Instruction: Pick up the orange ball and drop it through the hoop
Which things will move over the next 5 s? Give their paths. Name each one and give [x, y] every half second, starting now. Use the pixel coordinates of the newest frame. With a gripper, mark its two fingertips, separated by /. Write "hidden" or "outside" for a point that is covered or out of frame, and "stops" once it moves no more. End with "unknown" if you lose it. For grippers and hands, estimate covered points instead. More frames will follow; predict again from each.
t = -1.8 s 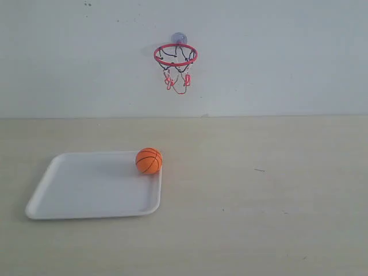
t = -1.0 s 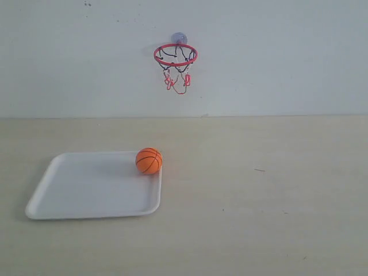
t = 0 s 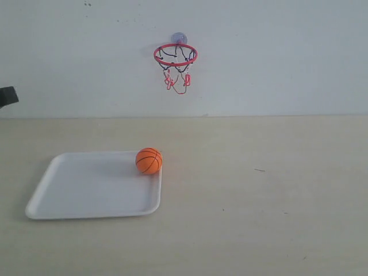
small orange basketball: [149, 161] [149, 161] [149, 161] [149, 161] [149, 161] [148, 161] [126, 142] [119, 59] [142, 30] [161, 24] [161, 29]
robot's left gripper: outside [102, 85]/[104, 86] [137, 122]/[138, 123] [128, 138]/[154, 152] [131, 151]/[161, 168] [143, 156]/[161, 165] [115, 138]/[133, 150] [105, 62]/[127, 64] [139, 13]/[151, 1] [153, 25]/[166, 23] [156, 28]/[169, 34]

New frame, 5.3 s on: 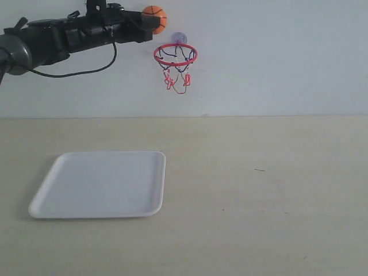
small orange basketball: [153, 20] [161, 32] [169, 44] [174, 60] [180, 78] [192, 97] [203, 117] [203, 127] [202, 131] [197, 125] [202, 124]
robot's left gripper: [144, 16]/[160, 21] [159, 31]/[172, 32] [162, 45]/[175, 45] [161, 45]/[174, 45] [162, 21]/[165, 21] [100, 68]/[101, 68] [97, 125]/[97, 124] [73, 124]/[74, 124] outside stops

